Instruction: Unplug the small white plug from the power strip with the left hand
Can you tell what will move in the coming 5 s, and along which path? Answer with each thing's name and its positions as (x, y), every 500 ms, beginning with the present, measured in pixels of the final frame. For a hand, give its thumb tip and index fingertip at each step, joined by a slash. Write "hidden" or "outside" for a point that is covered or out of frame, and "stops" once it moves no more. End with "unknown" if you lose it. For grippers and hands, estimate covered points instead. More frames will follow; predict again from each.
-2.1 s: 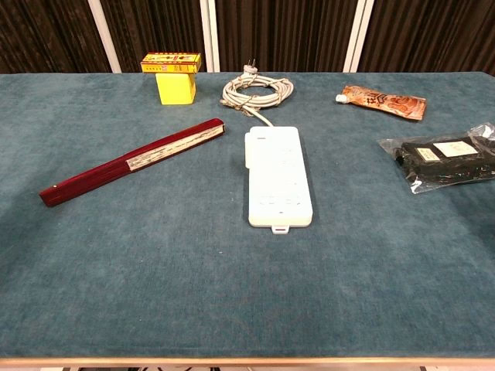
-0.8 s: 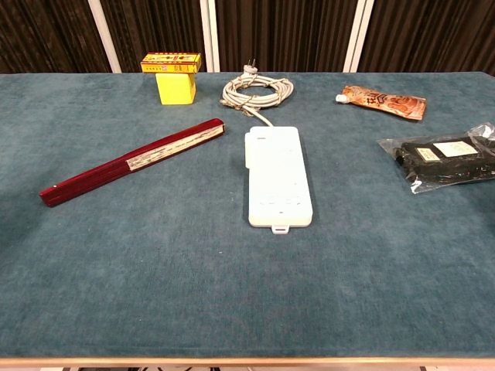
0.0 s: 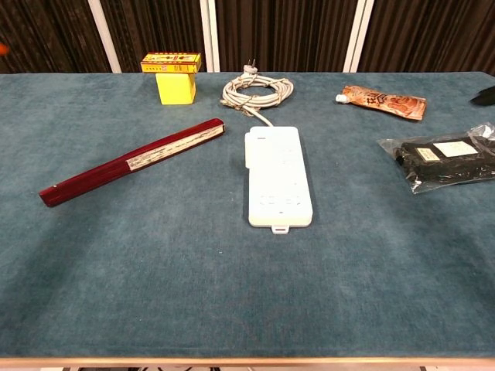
left robot hand: (6, 51)/(19, 0) (101, 107)/(130, 26) (169, 102)/(196, 30) (205, 108)/(230, 41) (232, 121)/(252, 66) (259, 138)/(274, 100) (263, 160)/(273, 128) (258, 167)/(269, 135) (260, 173)/(271, 139) stops
right robot hand: (493, 174)/(471, 101) (391, 255)/(345, 199) (336, 260)/(295, 205) (300, 259)/(260, 197) (289, 263)/(251, 200) (288, 266)/(252, 206) (295, 268)/(257, 208) (293, 270)/(257, 208) (293, 269)/(258, 208) (294, 269)/(259, 208) (295, 270)/(261, 212)

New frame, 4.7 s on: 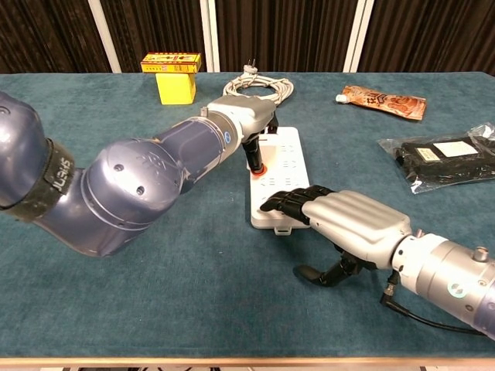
small white plug: (261, 151) (263, 151) (266, 150) (270, 148) (271, 149) (271, 148) (273, 148) (274, 149) (274, 148) (276, 147) (276, 129)
left robot hand: (262, 172)/(272, 139) (264, 172)/(274, 139) (266, 170)/(276, 137) (271, 167)/(280, 135) (273, 166)/(281, 135) (274, 165)/(282, 135) (277, 164)/(284, 135) (280, 164)/(287, 135) (280, 162)/(286, 134) (283, 159)/(288, 131) (284, 141)/(287, 113)
right robot hand: (295, 270)/(260, 209) (295, 271)/(261, 214) (295, 271)/(261, 214) (295, 272)/(261, 214) (294, 272)/(260, 215) (293, 272)/(259, 215) (293, 272)/(260, 215) (293, 273)/(260, 217) (294, 273)/(261, 218) (294, 274)/(260, 219) (295, 275)/(261, 222)

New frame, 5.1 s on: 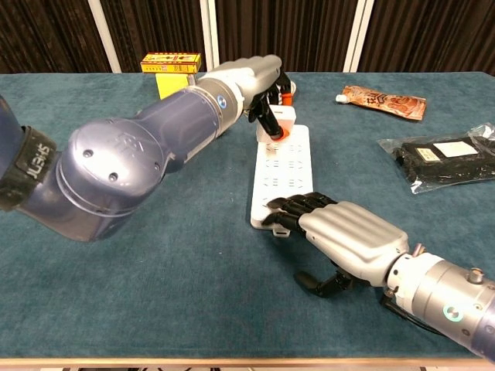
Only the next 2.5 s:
small white plug: (275, 124) (257, 95) (213, 109) (173, 153) (148, 190) (148, 206)
left robot hand: (284, 137)/(287, 108) (264, 107)/(268, 77) (220, 123)/(225, 92) (198, 163)/(211, 115) (159, 174)/(175, 107) (121, 155)/(134, 75)
right robot hand: (295, 275)/(261, 223) (292, 264)/(254, 193) (317, 197)/(284, 121) (348, 177)/(317, 100) (407, 158)/(380, 79) (469, 148)/(444, 64)

